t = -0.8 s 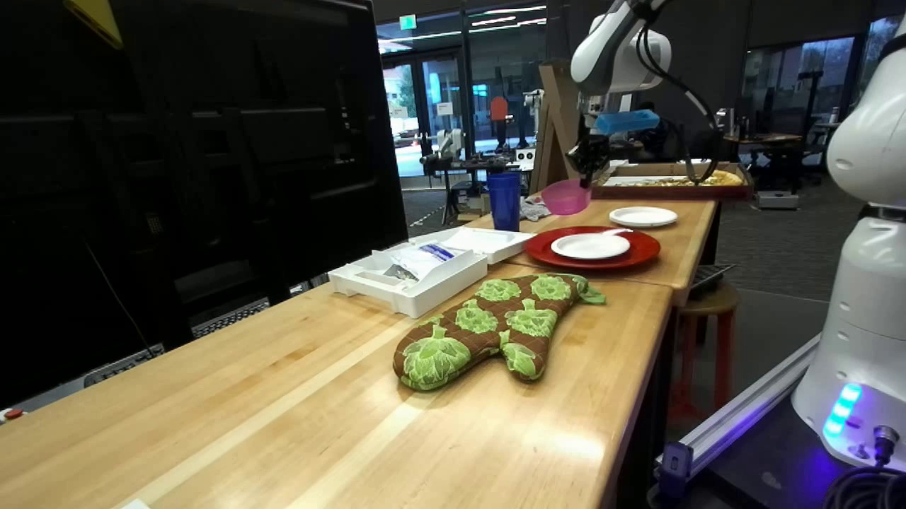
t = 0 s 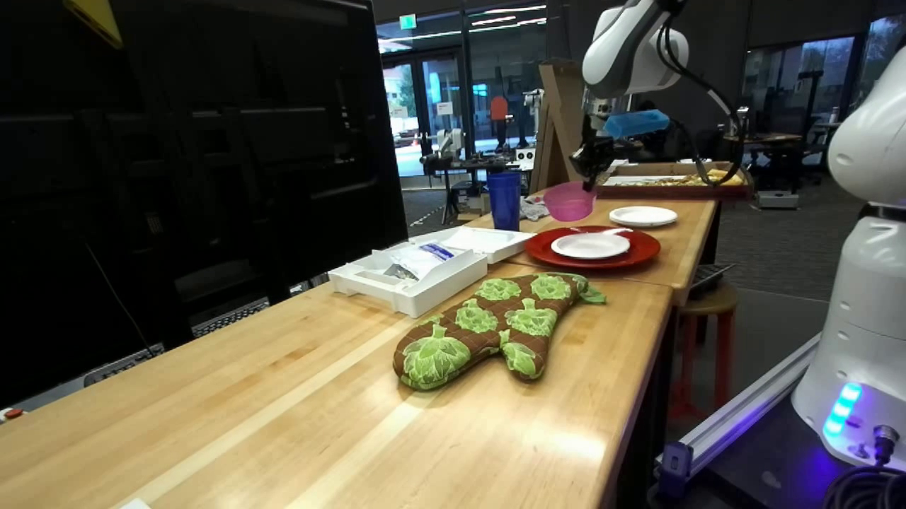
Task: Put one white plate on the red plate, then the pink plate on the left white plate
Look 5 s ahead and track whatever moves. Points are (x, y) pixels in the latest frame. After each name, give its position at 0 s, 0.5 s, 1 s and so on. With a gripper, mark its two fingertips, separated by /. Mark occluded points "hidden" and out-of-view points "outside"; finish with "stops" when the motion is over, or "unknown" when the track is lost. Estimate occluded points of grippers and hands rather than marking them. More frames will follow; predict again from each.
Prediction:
pink plastic bowl: (569, 201) (575, 210) (579, 218) (583, 225) (587, 232) stops
gripper: (588, 192)/(587, 192) (595, 198)/(593, 198) (597, 206)/(596, 206) (600, 215)/(599, 215) (605, 221)/(604, 221) (610, 222)/(601, 225) (617, 215)/(594, 222) (617, 198)/(589, 207) (620, 185)/(590, 193) (619, 181)/(587, 188) (617, 176)/(584, 183)

